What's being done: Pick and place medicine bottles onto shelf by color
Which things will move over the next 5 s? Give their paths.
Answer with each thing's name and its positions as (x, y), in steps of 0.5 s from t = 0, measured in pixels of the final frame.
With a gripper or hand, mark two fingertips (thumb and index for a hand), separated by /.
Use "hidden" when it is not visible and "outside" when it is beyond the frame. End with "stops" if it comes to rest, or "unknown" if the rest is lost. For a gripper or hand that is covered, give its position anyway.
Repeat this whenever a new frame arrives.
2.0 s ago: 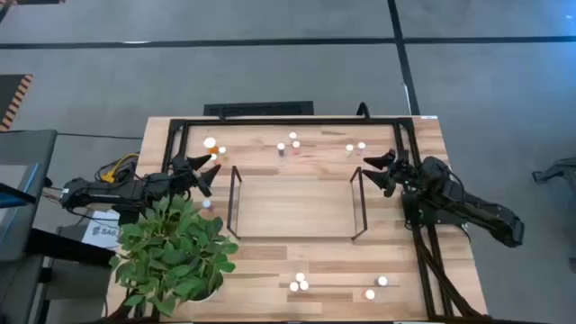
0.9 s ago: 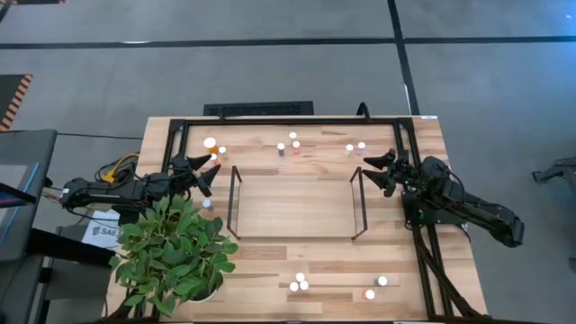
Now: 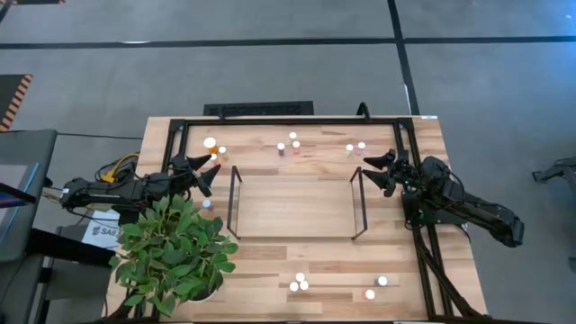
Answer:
robot's right gripper: (362, 170)/(363, 159) (362, 170)/(363, 159) (362, 170)/(363, 159) (362, 170)/(363, 159) (371, 145)/(378, 138) (382, 135)/(388, 128) (392, 121)/(396, 114) (359, 116)/(370, 118) (343, 134)/(354, 144) (355, 138)/(365, 150) (366, 140)/(375, 155)

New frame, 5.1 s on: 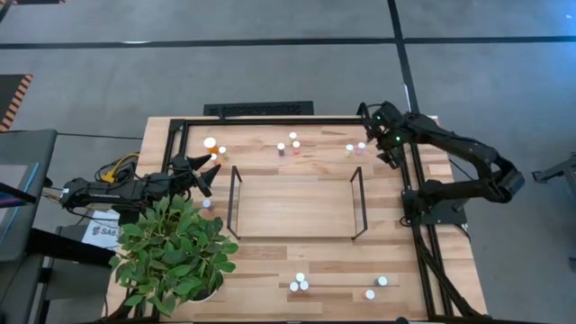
pink medicine bottle with white cap: (361, 148) (361, 148) (361, 148) (361, 148) (360, 148) (359, 144) (356, 121) (340, 131) (330, 158) (327, 184) (321, 188)
robot's right gripper: (365, 140)/(374, 155) (356, 137)/(368, 148) (351, 144)/(364, 153) (352, 145)/(364, 152) (354, 147)/(361, 151) (354, 143)/(361, 147) (349, 121)/(356, 125) (336, 137)/(345, 138) (327, 159)/(335, 158) (321, 189)/(329, 185) (318, 195)/(324, 188)

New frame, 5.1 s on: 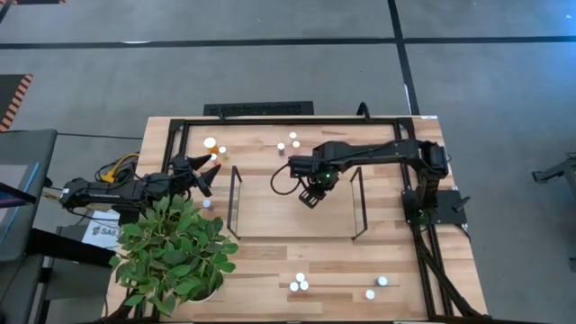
yellow medicine bottle with white cap: hidden (349, 150) (349, 150) (349, 150) hidden (349, 150) (350, 148) (351, 147) hidden (326, 137) (325, 138)
robot's right gripper: (316, 196)/(322, 189) (312, 198)/(318, 191) (310, 196)/(315, 188) (309, 192)/(314, 184) (308, 190)/(316, 181) (321, 163)/(334, 158) (335, 155)/(349, 155) (342, 144)/(354, 147) (340, 147)/(352, 150) (331, 145)/(343, 150) (325, 135)/(332, 145)

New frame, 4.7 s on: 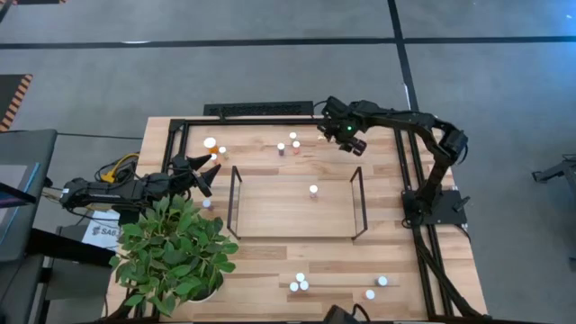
yellow medicine bottle with white cap: (325, 138) (325, 138) (325, 137) (325, 137) (325, 138) (324, 139) (324, 139) (324, 137) (323, 134) (323, 131) (316, 119)
gloved human hand: outside (328, 318)/(331, 307) (326, 310)/(331, 297) (326, 303)/(333, 292) (326, 300)/(334, 290) (326, 299)/(334, 288) (325, 298)/(334, 288) (324, 299)/(332, 289) (323, 305)/(329, 293) (322, 311)/(325, 297) (320, 317)/(317, 302)
robot's right gripper: (327, 140)/(337, 148) (326, 133)/(331, 145) (327, 127)/(332, 139) (328, 127)/(330, 139) (328, 133)/(329, 145) (327, 133)/(328, 145) (325, 134)/(326, 146) (325, 135)/(326, 144) (325, 136)/(326, 141) (322, 126)/(325, 131) (313, 110)/(318, 111)

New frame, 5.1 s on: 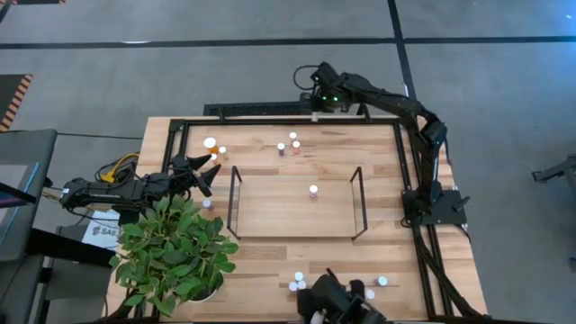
yellow medicine bottle with white cap: (315, 116) (303, 121) (293, 134) hidden hidden (288, 212) (289, 212) (300, 217) (301, 211) hidden (298, 197)
robot's right gripper: (309, 108)/(314, 108) (298, 112)/(303, 111) (299, 131)/(306, 131) (309, 155)/(316, 155) (305, 200)/(312, 198) (281, 211)/(287, 207) (282, 210)/(289, 207) (294, 213)/(301, 212) (297, 205)/(303, 205) (296, 201)/(302, 201) (293, 192)/(300, 193)

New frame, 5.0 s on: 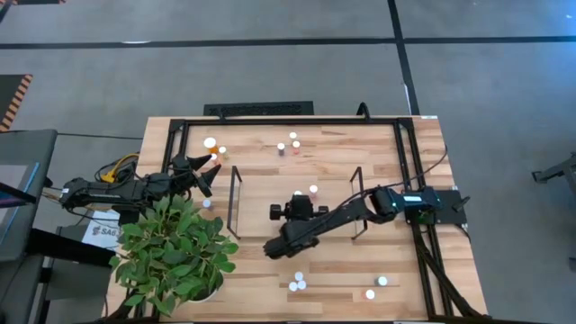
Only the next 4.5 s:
robot's right gripper: (293, 192)/(300, 193) (293, 186)/(300, 187) (292, 188)/(299, 188) (292, 190)/(298, 189) (292, 191)/(301, 191) (289, 193)/(302, 193) (290, 201)/(302, 201) (301, 224)/(314, 222) (336, 241)/(348, 237) (373, 249)/(379, 245)

